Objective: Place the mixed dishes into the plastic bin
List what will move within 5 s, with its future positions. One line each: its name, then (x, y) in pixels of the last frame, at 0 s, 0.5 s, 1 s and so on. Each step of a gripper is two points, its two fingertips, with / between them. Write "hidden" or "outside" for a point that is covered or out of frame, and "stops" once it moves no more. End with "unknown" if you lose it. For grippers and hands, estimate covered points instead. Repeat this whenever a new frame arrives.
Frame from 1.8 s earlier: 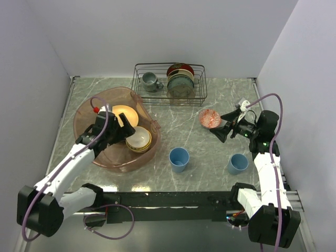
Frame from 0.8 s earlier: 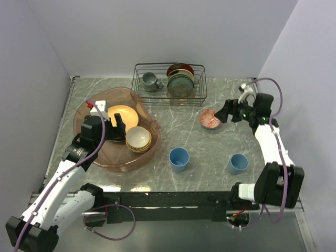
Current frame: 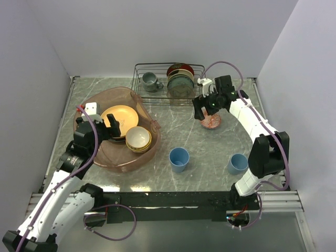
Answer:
red patterned bowl: (210, 119) (210, 119) (211, 120) (215, 121) (215, 119) (210, 126) (205, 136) (204, 139) (204, 142) (199, 142) (188, 140)
robot's left gripper: (98, 124)/(118, 122) (97, 125)/(117, 123) (98, 125)/(117, 123) (98, 125)/(117, 122) (102, 125)/(121, 123) (130, 128)/(142, 124) (155, 134)/(168, 129) (176, 136)/(193, 131) (189, 141)/(195, 140) (190, 141)/(191, 141) (182, 138)/(183, 138)
robot's right gripper: (195, 118)/(207, 110) (194, 121)/(207, 114) (201, 127)/(205, 125) (205, 125)/(205, 125) (208, 125)/(208, 125) (207, 139)/(207, 139) (207, 150)/(207, 150) (206, 152)/(206, 152) (207, 153)/(207, 153) (204, 154)/(204, 154) (205, 163)/(200, 143)

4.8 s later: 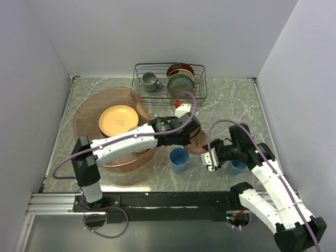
red patterned bowl: (195, 142) (177, 138) (159, 133) (141, 129) (137, 129) (137, 129) (137, 131) (138, 134) stops
robot's left gripper: (185, 140)/(186, 140) (176, 137)/(177, 137) (153, 132)/(154, 132) (131, 130)/(132, 130) (126, 130)/(127, 130) (127, 130)/(128, 129) (127, 133)/(128, 132) (125, 134)/(131, 132) (118, 128)/(135, 122) (117, 125)/(134, 121) (122, 132)/(137, 129)
robot's right gripper: (205, 158)/(202, 147) (203, 161)/(201, 139) (203, 148)/(209, 129) (208, 135)/(219, 122) (208, 134)/(220, 121) (208, 134)/(220, 121) (208, 134)/(220, 121) (209, 134)/(220, 121) (209, 133)/(221, 121) (208, 141)/(218, 130) (193, 151)/(198, 136)

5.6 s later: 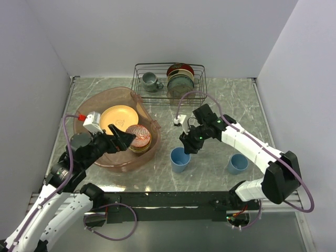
blue plastic cup: (180, 160) (184, 160) (190, 152) (197, 146) (199, 145) (200, 145) (191, 147) (165, 135) (135, 125) (116, 127) (114, 134)
robot's left gripper: (121, 137)/(135, 135) (130, 143)/(142, 141) (149, 151)/(162, 150) (174, 146)/(191, 146) (179, 147)/(198, 147) (189, 147)/(194, 147) (184, 148)/(184, 148) (158, 136)/(158, 136) (129, 129)/(129, 129) (108, 132)/(108, 132) (105, 141)/(105, 141)
robot's right gripper: (185, 153)/(188, 147) (186, 150)/(186, 150) (193, 141)/(193, 141) (202, 137)/(202, 137) (204, 137)/(204, 137) (204, 137)/(204, 137) (198, 142)/(204, 133) (205, 140)/(216, 128) stops

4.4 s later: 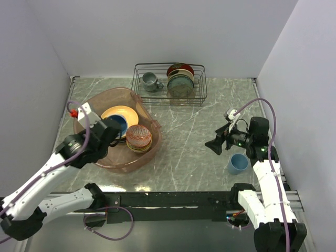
blue plastic cup: (117, 126) (114, 133) (114, 139) (117, 143) (119, 148) stops
blue plastic cup: (238, 164) (238, 164) (238, 164) (238, 164) (238, 164) (238, 164) (238, 164) (238, 164) (237, 163) (232, 154) (223, 146)
robot's left gripper: (109, 130)/(110, 129) (103, 140)/(103, 139) (110, 149)/(110, 148) (113, 152)/(113, 152) (106, 157)/(117, 147) (100, 148)/(116, 135) (100, 131)/(117, 126) (104, 133)/(121, 132) (102, 131)/(120, 131) (102, 132)/(119, 132) (118, 130)/(132, 128)
robot's right gripper: (205, 143)/(215, 131) (206, 143)/(216, 131) (206, 142)/(216, 130) (206, 142)/(216, 130) (206, 142)/(216, 130) (207, 143)/(218, 131) (219, 143)/(228, 129) (231, 163)/(239, 148) (240, 162)/(244, 157) (238, 157)/(238, 157) (223, 138)/(223, 138)

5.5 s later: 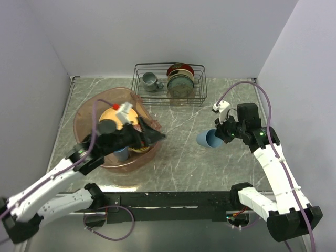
blue plastic cup: (209, 139) (208, 137) hidden hidden hidden (155, 124) (127, 126) (117, 136) (116, 140) (117, 143) (117, 144)
robot's left gripper: (153, 137)/(165, 135) (183, 140)/(203, 135) (189, 144)/(208, 141) (195, 141)/(197, 140) (177, 138)/(178, 138) (149, 125)/(150, 125) (118, 127)/(118, 127) (109, 137)/(110, 136) (108, 142)/(108, 142) (108, 145)/(108, 144) (108, 146)/(109, 145)
robot's right gripper: (216, 134)/(216, 134) (215, 131)/(215, 131) (214, 131)/(214, 131) (209, 134)/(209, 134) (200, 146)/(208, 129) (206, 145)/(216, 131) stops

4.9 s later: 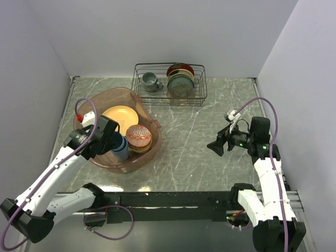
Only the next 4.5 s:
robot's left gripper: (108, 146)/(109, 146) (104, 148)/(111, 144) (101, 147)/(114, 139) (105, 139)/(123, 130) (107, 131)/(124, 125) (104, 128)/(121, 123) (93, 126)/(111, 120) (85, 124)/(105, 118) (80, 125)/(99, 119) (74, 126)/(93, 120)
robot's right gripper: (207, 145)/(217, 133) (207, 145)/(217, 133) (207, 145)/(217, 133) (207, 145)/(217, 133) (207, 145)/(218, 133) (209, 143)/(220, 131) (214, 136)/(227, 125) (223, 116)/(242, 108) (233, 106)/(253, 103) (239, 104)/(261, 103)

